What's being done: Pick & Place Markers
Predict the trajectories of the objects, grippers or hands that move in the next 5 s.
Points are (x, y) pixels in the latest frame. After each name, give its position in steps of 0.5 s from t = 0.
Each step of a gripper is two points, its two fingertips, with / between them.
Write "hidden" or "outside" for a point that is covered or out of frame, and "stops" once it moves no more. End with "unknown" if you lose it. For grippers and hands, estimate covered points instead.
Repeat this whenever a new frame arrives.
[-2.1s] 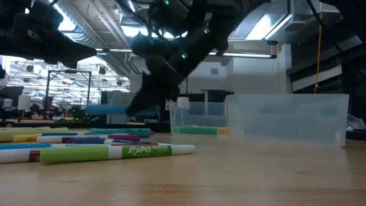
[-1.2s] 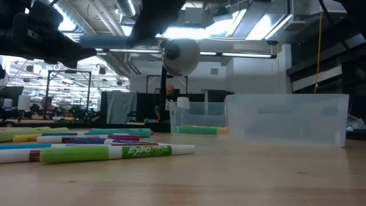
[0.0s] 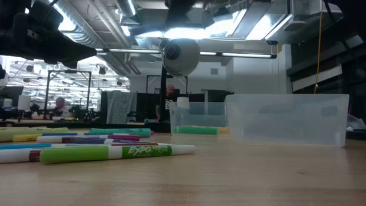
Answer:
light blue highlighter: (162, 26) (190, 52) (196, 56) (214, 62) (229, 73) (226, 92) (213, 102) (212, 120) (209, 130) stops
robot's right gripper: (169, 31)/(169, 33) (198, 53)/(198, 53) (202, 55)/(202, 55) (220, 63)/(220, 63) (232, 75)/(232, 73) (227, 94)/(228, 93) (216, 103)/(218, 101) (214, 102)/(216, 100) (211, 100)/(214, 98) (185, 70)/(188, 71) (164, 36)/(166, 42)

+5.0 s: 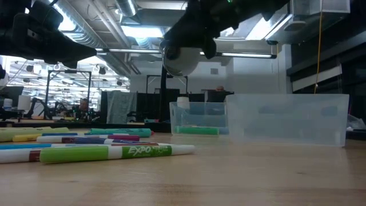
navy Expo marker: (121, 142) (121, 142) (121, 142) (121, 142) (121, 142) (121, 142) (126, 142) (131, 141) (133, 141) (123, 129) (100, 94)
robot's right gripper: (164, 36)/(166, 42) (133, 63)/(136, 67) (118, 74)/(121, 76) (109, 56)/(114, 65) (102, 79)/(112, 87) (97, 132)/(109, 125) (116, 145)/(126, 138) (124, 149)/(133, 142) (128, 151)/(129, 150) (116, 135)/(118, 135) (93, 89)/(95, 89)

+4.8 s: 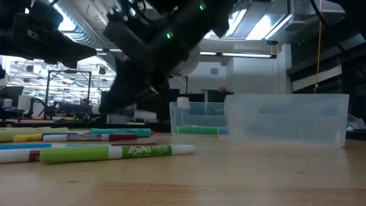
navy Expo marker: (108, 111) (89, 68) (118, 57) (147, 46) (184, 50) (219, 61) (249, 76) (278, 90) (289, 110) (288, 127) (288, 136)
robot's right gripper: (102, 106)/(104, 106) (90, 68)/(92, 69) (109, 80)/(111, 80) (142, 47)/(143, 47) (194, 61)/(195, 60) (205, 56)/(205, 55) (242, 65)/(243, 64) (273, 92)/(273, 91) (277, 121)/(277, 120) (271, 122)/(272, 122) (268, 121)/(269, 120)

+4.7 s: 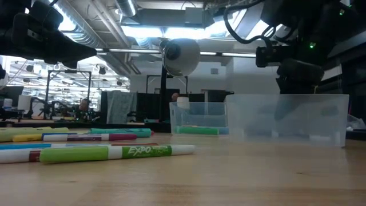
green Expo marker: (118, 152) (118, 152) (118, 152) (118, 152) (118, 152) (118, 152) (118, 152) (119, 150) (113, 136) (96, 104) (103, 51)
brown Expo marker: (77, 151) (77, 151) (77, 151) (77, 151) (77, 151) (76, 151) (72, 151) (75, 149) (88, 144) (107, 141) (114, 140)
sky blue Expo marker: (66, 148) (66, 148) (66, 148) (66, 148) (66, 148) (65, 148) (64, 148) (65, 146) (70, 141) (81, 138) (86, 137)
robot's right gripper: (270, 122)/(271, 121) (258, 108)/(259, 108) (212, 45)/(214, 50) (156, 33)/(160, 43) (128, 86)/(126, 90) (122, 136)/(119, 131) (137, 154)/(133, 148) (140, 155)/(140, 151) (141, 153)/(142, 152) (113, 115)/(114, 116) (124, 27)/(124, 29)

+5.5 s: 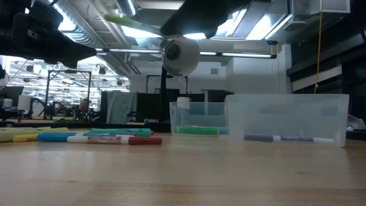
green Expo marker: (147, 29) (183, 27) (230, 35) (262, 49) (281, 58) (289, 73) (292, 86) (285, 84) (284, 84) (281, 120) (278, 135)
robot's right gripper: (163, 32)/(164, 33) (200, 29)/(200, 30) (241, 35)/(241, 36) (274, 51)/(274, 51) (290, 53)/(290, 53) (297, 73)/(296, 73) (297, 87)/(296, 88) (289, 85)/(289, 85) (289, 85)/(289, 85) (286, 84)/(286, 84) (277, 78)/(277, 80)

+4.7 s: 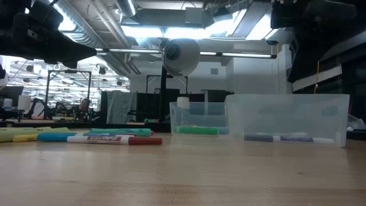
brown Expo marker: (114, 140) (114, 140) (114, 140) (114, 140) (114, 140) (114, 140) (114, 140) (117, 140) (121, 139) (121, 137) (126, 134)
robot's right gripper: (286, 83)/(285, 85) (252, 53)/(252, 59) outside outside (177, 32)/(180, 40) (140, 84)/(145, 86) (119, 117)/(126, 117) (117, 137)/(122, 136) (129, 144)/(132, 144) (124, 127)/(126, 127) (145, 95)/(145, 95)

